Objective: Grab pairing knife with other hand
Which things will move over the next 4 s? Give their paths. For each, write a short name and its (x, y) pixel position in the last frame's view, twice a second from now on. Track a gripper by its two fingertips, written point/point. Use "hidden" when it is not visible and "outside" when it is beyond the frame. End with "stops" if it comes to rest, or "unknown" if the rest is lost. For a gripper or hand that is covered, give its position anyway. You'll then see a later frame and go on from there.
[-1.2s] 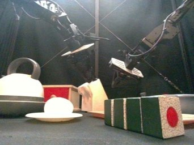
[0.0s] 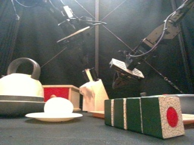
paring knife with black handle: (88, 72) (79, 63) (72, 57) (78, 55) (79, 45) (79, 37) stops
left gripper: (84, 64)/(87, 64) (75, 56)/(78, 54) (67, 48)/(65, 49) (69, 44)/(67, 46) (68, 34)/(66, 36) (67, 27)/(65, 30) stops
right gripper: (113, 87)/(114, 88) (113, 88)/(114, 88) (113, 88)/(115, 89) (113, 83)/(114, 83) (117, 53)/(118, 55) (112, 30)/(113, 34) (103, 31)/(104, 36) (96, 39)/(98, 44) (89, 46)/(91, 52)

